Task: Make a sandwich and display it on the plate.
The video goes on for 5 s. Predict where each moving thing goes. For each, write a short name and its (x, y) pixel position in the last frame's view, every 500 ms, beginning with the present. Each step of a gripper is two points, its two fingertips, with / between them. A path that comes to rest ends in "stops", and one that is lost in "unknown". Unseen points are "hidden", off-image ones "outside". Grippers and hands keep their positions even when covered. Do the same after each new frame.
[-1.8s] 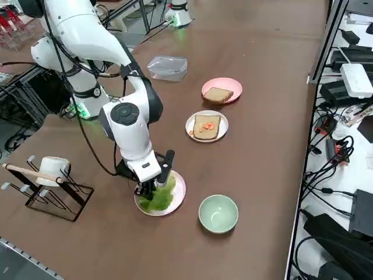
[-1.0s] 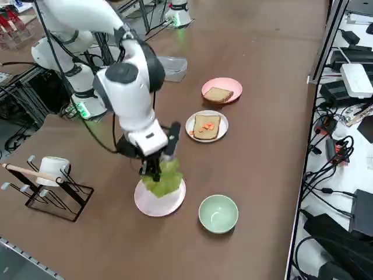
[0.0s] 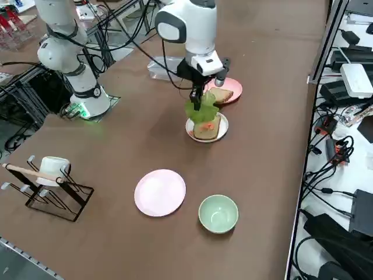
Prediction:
green lettuce leaf: (202, 109) (203, 115) (203, 120) (203, 123) (203, 126) stops
gripper: (197, 108)/(198, 108) (199, 111)/(199, 111) (199, 120)/(199, 119) (199, 124)/(200, 123) (200, 125)/(200, 124) (199, 128)/(200, 121) (203, 123)/(205, 111) (209, 106)/(214, 93) (209, 94)/(220, 82) (204, 100)/(216, 89) (202, 102)/(214, 91)

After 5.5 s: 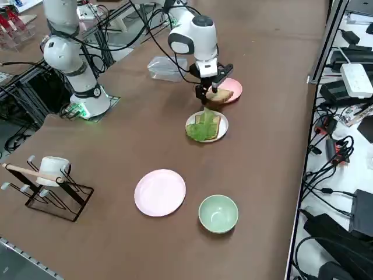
plain bread slice: (218, 95) (218, 95) (218, 95) (218, 95) (219, 94) (220, 92) (221, 91) (223, 87) (224, 84) (217, 92) (209, 101)
gripper: (205, 104)/(216, 92) (205, 105)/(216, 94) (206, 105)/(216, 94) (206, 106)/(216, 96) (211, 103)/(214, 100) (213, 100)/(214, 99) (215, 92)/(216, 92) (216, 81)/(217, 80) (215, 84)/(215, 83) (201, 104)/(201, 103) (197, 108)/(197, 107)

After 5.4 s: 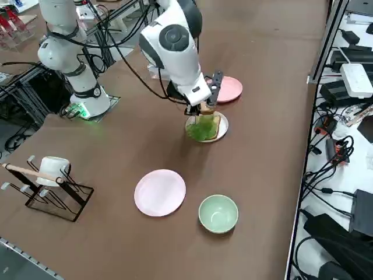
plain bread slice: (203, 107) (203, 112) (203, 115) (203, 117) (202, 119) (202, 120) stops
gripper: (198, 112)/(198, 111) (199, 116)/(199, 115) (197, 119)/(198, 118) (196, 121)/(197, 120) (196, 123)/(197, 121) (195, 130)/(199, 118) (197, 133)/(202, 113) (203, 125)/(208, 104) (207, 101)/(212, 81) (204, 67)/(210, 50) (191, 44)/(200, 29)

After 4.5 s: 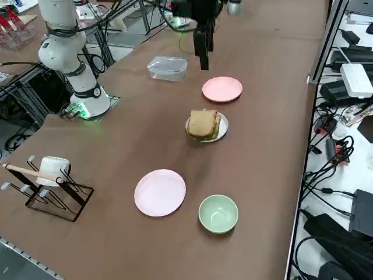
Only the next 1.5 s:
gripper: (204, 67)/(210, 50) (191, 44)/(200, 29) (173, 33)/(184, 19) (162, 29)/(175, 15)

